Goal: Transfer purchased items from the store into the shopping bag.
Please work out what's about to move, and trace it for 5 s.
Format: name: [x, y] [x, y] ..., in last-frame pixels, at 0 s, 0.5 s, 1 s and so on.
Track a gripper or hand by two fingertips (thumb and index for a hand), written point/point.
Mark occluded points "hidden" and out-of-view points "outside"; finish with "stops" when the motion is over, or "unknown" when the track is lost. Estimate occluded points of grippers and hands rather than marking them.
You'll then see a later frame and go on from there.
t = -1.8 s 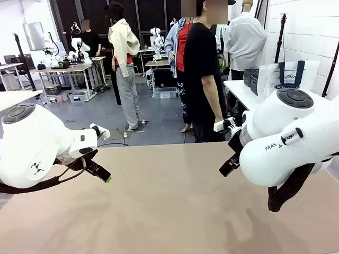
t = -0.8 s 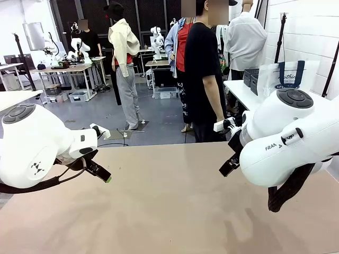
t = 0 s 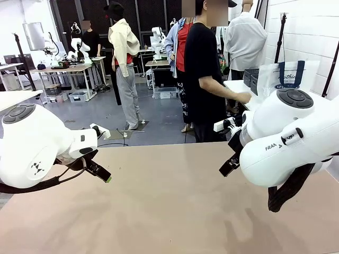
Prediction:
translucent shopping bag with navy handles: [288, 85] [288, 85] [286, 84] [266, 82] [242, 91] [202, 111] [175, 132] [168, 148] [166, 153] stops
hand on the left: [249, 95]/[250, 98] [258, 83]/[260, 86] [258, 78]/[261, 84] [238, 77]/[242, 82] [215, 82]/[220, 88] [192, 90]/[194, 95] [169, 109]/[168, 117] [158, 133]/[157, 143] [155, 137]/[153, 148] [160, 126]/[157, 135] [162, 121]/[157, 130]
hand on the right: outside outside [229, 105]/[228, 110] outside [225, 108]/[222, 116] [210, 120]/[211, 129] [193, 134]/[197, 147] [187, 146]/[191, 164] [189, 140]/[196, 165] [211, 127]/[215, 139] [224, 127]/[227, 136]

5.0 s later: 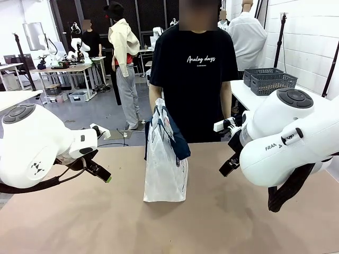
dark gray plastic basket: [273, 84] [273, 84] [273, 84] [273, 84] [273, 84] [273, 84] [273, 84] [273, 84] [273, 84] [272, 85] [272, 75]
hand on the left: [162, 121]/[157, 130] [162, 122]/[157, 131] [181, 144]/[177, 150] [203, 149]/[199, 156] [226, 130]/[224, 137] outside outside [253, 89]/[251, 99] [253, 88]/[252, 98] [256, 85]/[255, 95] [258, 70]/[266, 84]
hand on the right: [224, 127]/[227, 136] [224, 129]/[226, 139] [215, 109]/[216, 117] outside outside outside outside [256, 78]/[253, 80] [256, 78]/[253, 80] [255, 77]/[253, 80] [251, 69]/[253, 74]
robot's left gripper: [109, 181]/[92, 170] [109, 181]/[92, 170] [109, 181]/[92, 170] [109, 181]/[92, 170] [115, 183]/[99, 172] [108, 156]/[91, 151] [124, 123]/[105, 120] [123, 123]/[104, 121] [135, 113]/[112, 115] [148, 116]/[125, 119] [150, 117]/[128, 120]
robot's right gripper: [240, 162]/[223, 175] [240, 162]/[223, 175] [240, 162]/[223, 175] [240, 162]/[223, 175] [234, 161]/[216, 173] [230, 131]/[211, 139] [214, 101]/[194, 105] [213, 104]/[192, 108] [194, 112]/[172, 112] [183, 109]/[162, 108] [180, 116]/[158, 114]

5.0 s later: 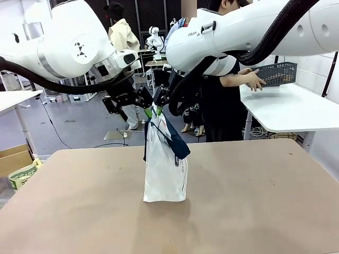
translucent shopping bag with navy handles: [165, 154] [166, 154] [166, 153] [166, 154] [166, 154] [166, 154] [166, 153] [163, 149] [159, 147] [159, 148] [159, 149]
dark gray plastic basket: [272, 75] [275, 82] [276, 90] [268, 103] [258, 116] [260, 129] [262, 141] [266, 155] [272, 166] stops
brown spiral notebook: hidden hidden hidden [267, 106] [257, 118] [258, 130] [258, 141] [261, 155] [266, 165] stops
yellow stationery item with black tip: hidden hidden hidden hidden hidden hidden [266, 159] [274, 174] [281, 186] stops
yellow and clear correction tape: hidden hidden hidden hidden hidden hidden [260, 158] [267, 173] [273, 185] stops
yellow utility knife: hidden hidden hidden hidden hidden hidden [274, 161] [282, 177] [289, 188] stops
hand on the left: [258, 70]/[266, 84] [256, 73]/[263, 88] [253, 79]/[257, 93] [241, 87]/[242, 101] [228, 95]/[229, 109] [230, 103]/[230, 119] [233, 112]/[231, 128] [231, 124]/[229, 140] [232, 132]/[230, 148] [228, 130]/[228, 143] [224, 128]/[225, 137]
hand on the right: [251, 69]/[253, 74] [253, 72]/[255, 76] [253, 76]/[255, 81] [245, 84]/[249, 91] [240, 93]/[246, 102] [246, 102]/[252, 111] [251, 111]/[258, 120] [249, 122]/[256, 131] [252, 129]/[260, 139] [255, 138]/[267, 148] [258, 148]/[275, 156]
robot's left gripper: [150, 117]/[128, 120] [152, 115]/[129, 119] [152, 116]/[130, 120] [154, 116]/[131, 120] [156, 121]/[134, 124] [156, 128]/[133, 131] [154, 130]/[135, 132] [143, 132]/[135, 133] [128, 135]/[128, 135] [120, 136]/[120, 136] [113, 144]/[112, 144]
robot's right gripper: [180, 116]/[158, 114] [180, 113]/[158, 111] [179, 108]/[157, 106] [179, 114]/[157, 112] [180, 117]/[158, 115] [181, 120]/[160, 119] [178, 120]/[161, 120] [178, 123]/[172, 123] [190, 123]/[190, 123] [202, 126]/[201, 126] [207, 128]/[207, 128]

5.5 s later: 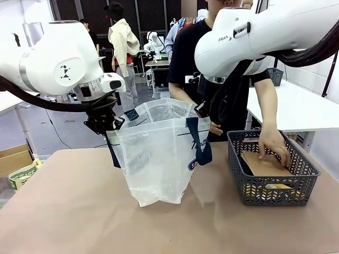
brown spiral notebook: [266, 166] [262, 165] [259, 157] [240, 109] hidden hidden hidden hidden hidden [204, 96] [198, 94]
yellow stationery item with black tip: [282, 188] [282, 188] [282, 188] [282, 188] [282, 188] [282, 188] [280, 184] [275, 173] [271, 167] hidden hidden
white marker with blue cap: hidden hidden hidden [272, 171] [272, 171] [272, 171] [270, 169] [266, 164] [264, 161] stops
hand on the left: [220, 126]/[222, 132] [211, 128]/[214, 133] [208, 128]/[212, 132] [213, 104]/[219, 110] [210, 100]/[216, 108] [205, 103]/[212, 111] [204, 103]/[210, 111] [202, 105]/[209, 112] [199, 103]/[206, 110] [194, 98]/[200, 105] [191, 91]/[195, 99]
hand on the right: [261, 157]/[283, 165] [258, 164]/[283, 170] [262, 153]/[279, 156] [249, 101]/[251, 109] [254, 118]/[261, 125] [267, 155]/[278, 161] [273, 174]/[280, 181] [269, 168]/[276, 176] [268, 165]/[273, 174] outside outside

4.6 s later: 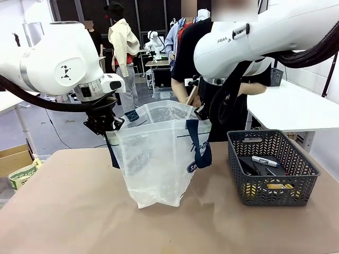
brown spiral notebook: [203, 96] [191, 89] [163, 74] [161, 95] [162, 112] [157, 159] [156, 172] stops
yellow stationery item with black tip: hidden hidden hidden [197, 91] hidden hidden [154, 105] [155, 168] hidden hidden hidden
yellow and clear correction tape: [275, 187] [275, 187] [275, 187] [275, 187] [275, 187] [275, 187] [275, 187] [275, 187] [275, 187] [275, 187] [273, 176]
hand on the left: [193, 97]/[200, 104] [184, 86]/[187, 95] [153, 72]/[153, 83] [148, 89]/[136, 101] [146, 112]/[135, 123] [148, 123]/[137, 132] [153, 90]/[149, 99] [150, 90]/[149, 100] [185, 98]/[184, 106] [237, 134]/[230, 145] [257, 164]/[251, 174]
hand on the right: outside outside outside outside outside outside [154, 95]/[156, 106] [153, 101]/[160, 108] [213, 116]/[221, 122] [255, 154]/[266, 161] [261, 169]/[279, 177]

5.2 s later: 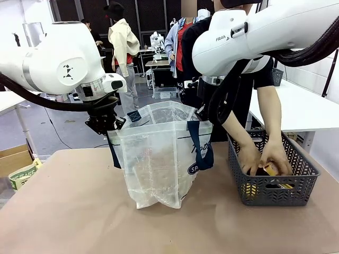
black scissors: [254, 171] [255, 169] [255, 167] [215, 136] [175, 105] [158, 113] [156, 147] hidden hidden hidden hidden
yellow and clear correction tape: [271, 169] hidden hidden hidden [191, 71] [182, 82] [167, 101] [167, 187] [167, 190] stops
yellow utility knife: [289, 189] [287, 189] [286, 188] [242, 144] [198, 100] hidden hidden hidden hidden hidden hidden
hand on the left: [256, 169]/[252, 176] [259, 165]/[253, 171] [261, 160]/[253, 166] [221, 125]/[213, 134] [180, 90]/[174, 101] [160, 89]/[152, 100] [153, 110]/[143, 119] [157, 102]/[151, 119] [204, 114]/[196, 122] [260, 160]/[251, 167] [260, 176]/[254, 184]
hand on the right: [261, 166]/[281, 174] [265, 170]/[279, 178] [270, 174]/[276, 181] [234, 133]/[237, 141] [199, 93]/[198, 101] [180, 84]/[179, 93] [172, 95]/[173, 108] [160, 84]/[158, 106] [212, 108]/[209, 117] [266, 159]/[272, 166] [264, 156]/[273, 161]

